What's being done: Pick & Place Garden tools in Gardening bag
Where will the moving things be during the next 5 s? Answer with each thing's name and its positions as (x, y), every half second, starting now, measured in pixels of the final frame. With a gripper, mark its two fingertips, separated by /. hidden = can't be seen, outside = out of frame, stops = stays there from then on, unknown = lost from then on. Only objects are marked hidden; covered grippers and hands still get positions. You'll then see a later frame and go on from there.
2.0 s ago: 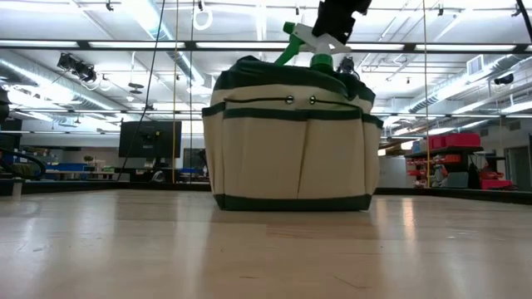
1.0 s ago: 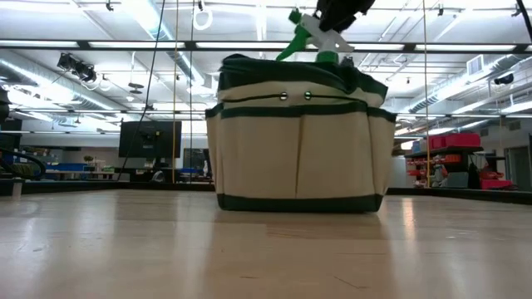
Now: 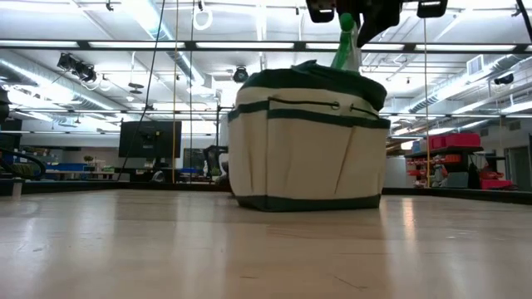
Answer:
green and white spray bottle: (336, 106) (334, 110) (330, 114) (326, 116) stops
robot's right gripper: (357, 46)/(348, 46) (360, 45)/(343, 48) (363, 41)/(335, 49) (335, 7)/(322, 15) outside outside outside outside outside (385, 50)/(385, 51) (405, 71)/(405, 71)

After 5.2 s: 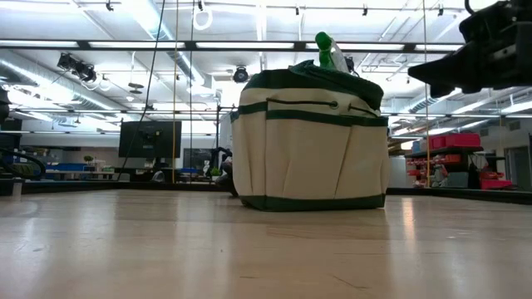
robot's left gripper: outside outside outside outside outside outside outside outside (224, 2)/(225, 1) (233, 18)/(233, 17) (233, 21)/(234, 20)
robot's right gripper: (409, 73)/(408, 73) (420, 77)/(420, 77) (423, 82)/(423, 82) stops

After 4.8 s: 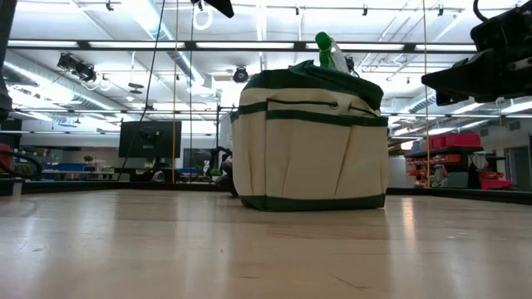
robot's left gripper: (233, 17)/(233, 17) (233, 32)/(238, 27) (230, 53)/(247, 45) (228, 58)/(246, 50) (234, 75)/(255, 67) (244, 99)/(267, 93) (250, 123)/(273, 118) (247, 143)/(270, 139) (239, 163)/(262, 160) (247, 167)/(263, 164) (250, 166)/(260, 165)

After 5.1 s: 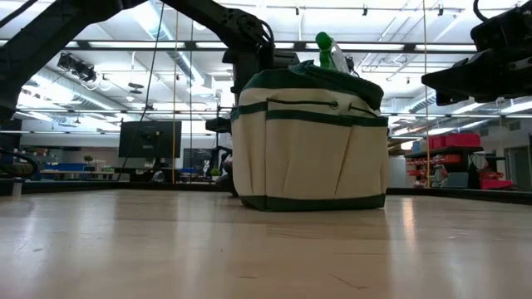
pink and black gardening gloves: (253, 177) (254, 176) (254, 163) (238, 130) (230, 85) (240, 45) (249, 6) (249, 3) (252, 1) (267, 3) (279, 7)
robot's left gripper: (251, 166)/(259, 165) (252, 165)/(253, 165) (249, 130)/(250, 130) (240, 95)/(240, 95) (234, 53)/(235, 52) outside outside outside outside outside outside

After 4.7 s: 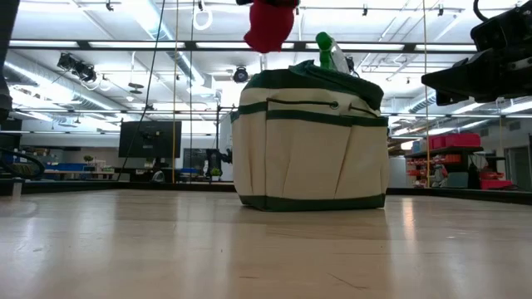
pink and black gardening gloves: (274, 4) (283, 8) (293, 8) (299, 14) (296, 24) (293, 32) (296, 33) (300, 35) (279, 16) (256, 46) (229, 76)
robot's left gripper: outside outside outside outside outside outside outside outside outside outside (228, 42)/(228, 41)

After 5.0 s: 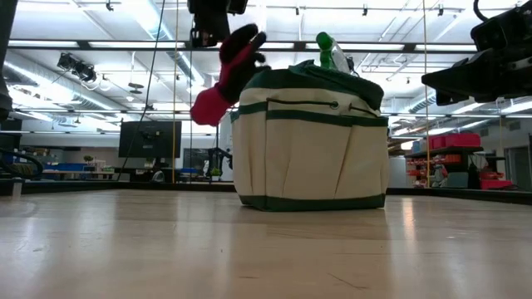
pink and black gardening gloves: (229, 76) (207, 111) (184, 147) (170, 171) (181, 174) (192, 175) stops
robot's left gripper: (228, 42)/(228, 41) (200, 82)/(201, 81) (175, 119)/(175, 118) (177, 137)/(178, 135) (185, 135)/(184, 126) (207, 115)/(193, 107) (239, 126)/(223, 124) (233, 154)/(218, 152) (233, 157)/(222, 156) (230, 157)/(225, 156) (227, 157)/(227, 157)

